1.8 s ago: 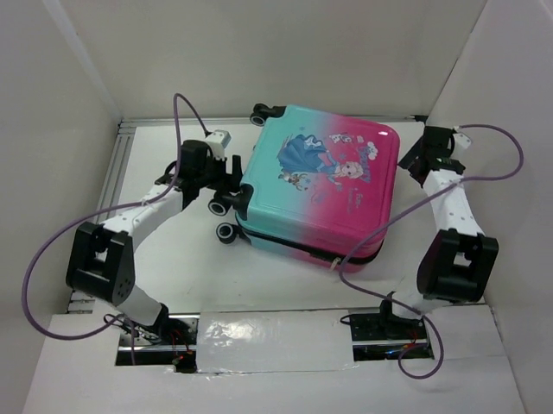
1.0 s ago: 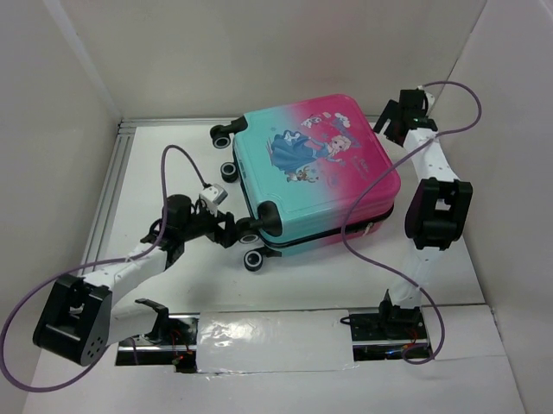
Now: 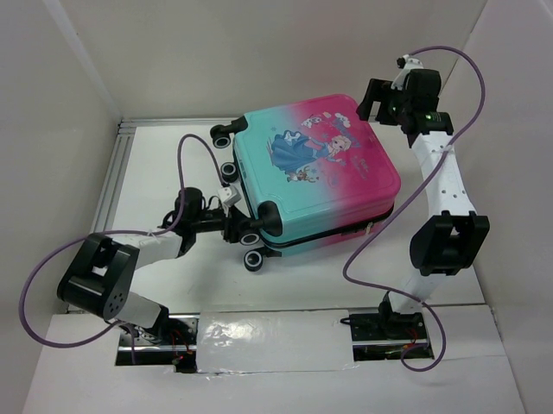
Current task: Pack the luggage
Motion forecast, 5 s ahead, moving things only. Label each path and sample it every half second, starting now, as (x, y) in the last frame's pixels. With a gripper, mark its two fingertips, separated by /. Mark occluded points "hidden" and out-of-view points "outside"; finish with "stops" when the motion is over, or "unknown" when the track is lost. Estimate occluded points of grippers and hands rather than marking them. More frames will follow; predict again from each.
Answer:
pink and teal suitcase: (312, 175) (312, 175) (312, 176) (311, 178) (312, 179) (301, 163) (292, 155) (285, 149) (299, 138) stops
robot's left gripper: (253, 222)/(258, 232) (259, 229)/(259, 229) (256, 228)/(256, 228) (258, 239)/(258, 239) (264, 239)/(264, 239) (236, 208)/(236, 208) (228, 209)/(228, 209) (229, 209)/(229, 209) (251, 228)/(251, 228) (254, 226)/(254, 226) (252, 188)/(264, 193)
robot's right gripper: (358, 110)/(386, 113) (333, 126)/(360, 118) (306, 197)/(312, 192) (289, 233)/(289, 233) (277, 250)/(277, 250) (234, 215)/(234, 215) (218, 198)/(218, 198) (208, 187)/(208, 187) (225, 142)/(243, 139) (322, 101)/(345, 106) (369, 129)/(394, 139)

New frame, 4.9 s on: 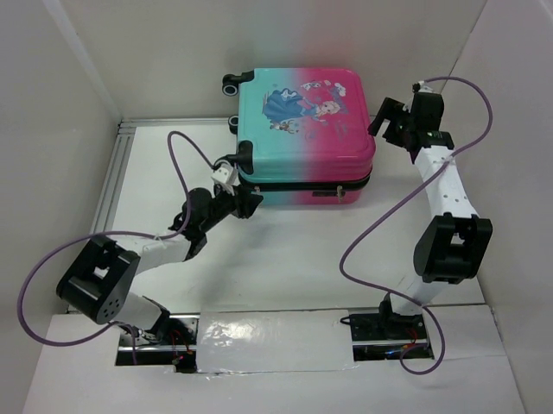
robot's left gripper: (250, 190)/(262, 196) (259, 184)/(269, 187) (260, 183)/(273, 186) (255, 201)/(269, 202) (255, 198)/(271, 199) (257, 189)/(272, 190) (268, 190)/(270, 190) (272, 192)/(274, 193) (300, 201)/(302, 203) (324, 200)/(326, 202) (341, 201)/(343, 202)
robot's right gripper: (370, 127)/(395, 137) (363, 125)/(387, 135) (359, 125)/(383, 135) (356, 125)/(379, 134) (356, 125)/(379, 134) (356, 125)/(379, 134) (355, 124)/(377, 133) (355, 124)/(377, 133) (360, 125)/(381, 133) (361, 127)/(381, 135) (365, 129)/(385, 138)

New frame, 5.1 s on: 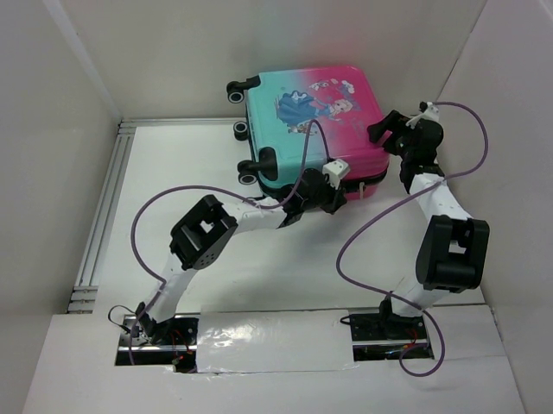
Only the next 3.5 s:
pink and teal suitcase: (314, 136) (313, 141) (305, 142) stops
robot's left gripper: (345, 200)/(347, 202) (343, 206)/(345, 207) (338, 209)/(340, 211) (342, 210)/(345, 212) (344, 211)/(346, 212) (345, 212)/(347, 213) (326, 209)/(350, 222) (253, 207)/(280, 216)
robot's right gripper: (369, 128)/(389, 138) (370, 134)/(388, 144) (360, 141)/(377, 151) (359, 142)/(376, 152) (359, 142)/(376, 152) (357, 143)/(376, 153) (353, 146)/(378, 156) (370, 165)/(399, 171)

